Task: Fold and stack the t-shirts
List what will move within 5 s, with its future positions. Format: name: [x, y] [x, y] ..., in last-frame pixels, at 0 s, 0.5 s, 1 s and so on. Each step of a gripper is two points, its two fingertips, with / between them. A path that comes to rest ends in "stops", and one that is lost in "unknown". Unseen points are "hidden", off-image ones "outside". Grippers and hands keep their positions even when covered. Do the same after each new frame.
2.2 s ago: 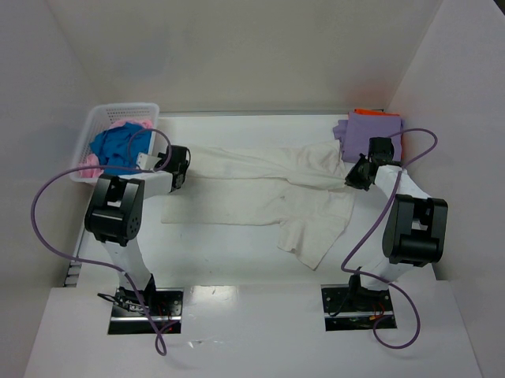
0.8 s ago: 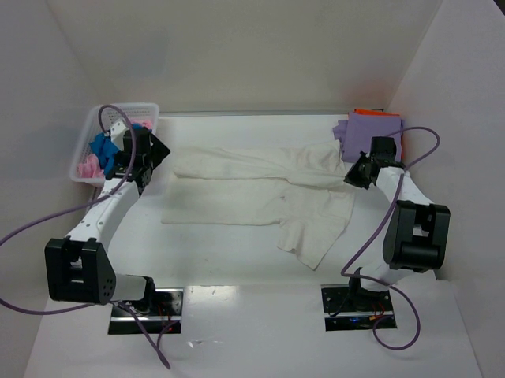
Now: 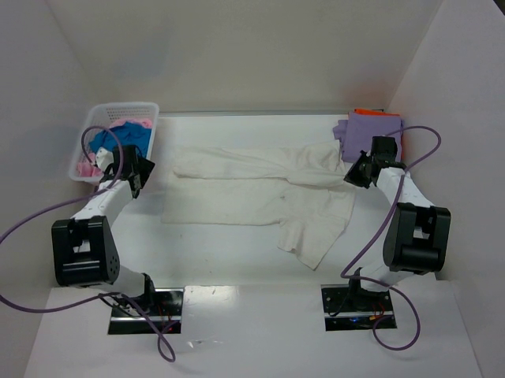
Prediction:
white laundry basket with blue and pink clothes: [116, 142] [116, 137] [119, 129] [125, 129] [127, 132] [122, 131] stops
robot's left gripper: [137, 186]/[147, 167] [140, 175]/[151, 157] [143, 170]/[155, 153] [154, 162]/[170, 150] [188, 134]/[207, 131] [161, 153]/[181, 144] [161, 149]/[181, 141] [193, 146]/[210, 145] [194, 153]/[209, 151] [191, 155]/[201, 153] [189, 152]/[192, 152]
robot's right gripper: [346, 179]/[346, 179] [346, 179]/[346, 179] [344, 180]/[345, 180] [339, 168]/[355, 180] [338, 157]/[346, 163] [338, 157]/[345, 162] [336, 155]/[349, 163] [335, 147]/[346, 154] [327, 150]/[329, 151] [324, 151]/[325, 151] [321, 144]/[321, 144]

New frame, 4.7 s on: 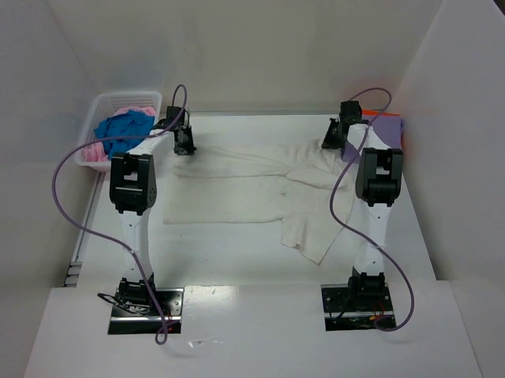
robot's left gripper: [190, 154]/[193, 153] [189, 145]/[192, 144] [181, 147]/[197, 144] [165, 126]/[190, 122] [167, 179]/[190, 172] [159, 197]/[179, 184] [154, 195]/[173, 180] [153, 195]/[171, 179] [167, 187]/[184, 174] [180, 188]/[197, 179] [180, 190]/[197, 181]
robot's right gripper: [322, 147]/[322, 147] [318, 139]/[318, 139] [319, 137]/[322, 138] [336, 101]/[360, 110] [328, 184]/[346, 201] [321, 200]/[337, 217] [319, 215]/[335, 231] [320, 219]/[336, 235] [322, 169]/[340, 185] [318, 175]/[336, 188] [316, 174]/[332, 185]

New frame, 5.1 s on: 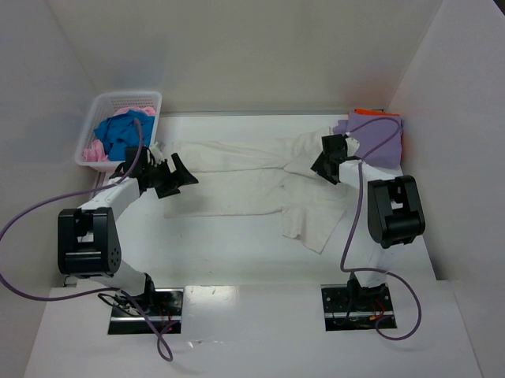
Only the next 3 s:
robot's right gripper: [318, 170]/[328, 177] [322, 169]/[326, 171] [320, 164]/[335, 175] [308, 164]/[323, 175] [309, 170]/[320, 178] [315, 173]/[315, 173] [310, 163]/[310, 163]

